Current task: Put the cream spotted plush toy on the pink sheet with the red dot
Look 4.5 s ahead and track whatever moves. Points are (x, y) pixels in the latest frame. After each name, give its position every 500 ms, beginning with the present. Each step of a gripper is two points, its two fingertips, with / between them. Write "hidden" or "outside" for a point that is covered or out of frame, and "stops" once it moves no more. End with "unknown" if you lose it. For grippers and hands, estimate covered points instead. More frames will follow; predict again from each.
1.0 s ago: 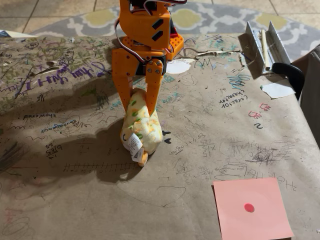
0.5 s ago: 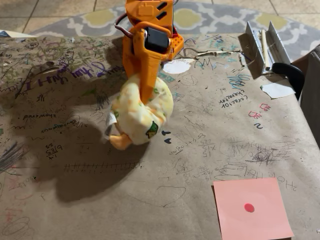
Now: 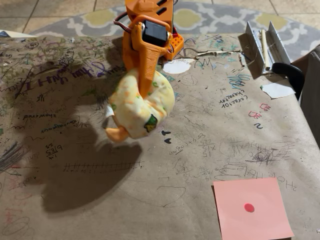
cream spotted plush toy: (142, 104) (133, 21) hidden hidden hidden hidden hidden hidden hidden (231, 171)
gripper: (144, 105)/(144, 104) (137, 26)/(137, 26) outside outside outside outside outside outside (199, 40)/(215, 6) (199, 62)/(200, 60)

